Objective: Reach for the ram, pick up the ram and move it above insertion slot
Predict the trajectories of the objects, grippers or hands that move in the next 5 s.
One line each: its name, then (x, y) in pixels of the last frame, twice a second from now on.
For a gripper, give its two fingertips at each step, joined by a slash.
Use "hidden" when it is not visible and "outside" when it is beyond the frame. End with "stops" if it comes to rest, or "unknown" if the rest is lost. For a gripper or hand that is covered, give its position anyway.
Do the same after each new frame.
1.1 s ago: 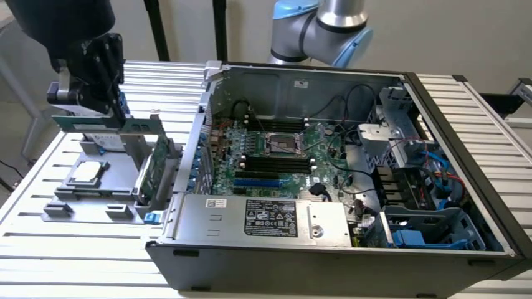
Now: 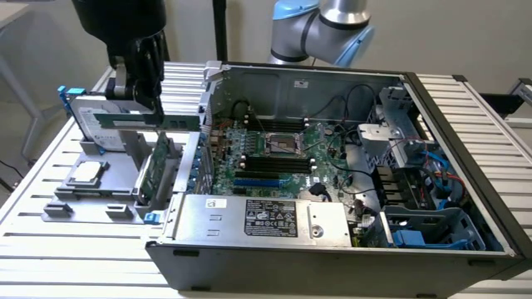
green RAM stick: (148, 122) (164, 120) (179, 117) (195, 114) (210, 111) (222, 108) (232, 105) (243, 101) (252, 98) (258, 94) (264, 91)
gripper: (157, 121)/(156, 123) (174, 120)/(174, 122) (190, 117)/(190, 119) (205, 115)/(205, 116) (220, 111)/(220, 113) (233, 108)/(233, 109) (245, 104)/(245, 106) (256, 100)/(256, 102) (264, 96)/(264, 97) (271, 90)/(271, 92) (278, 86)/(278, 87)

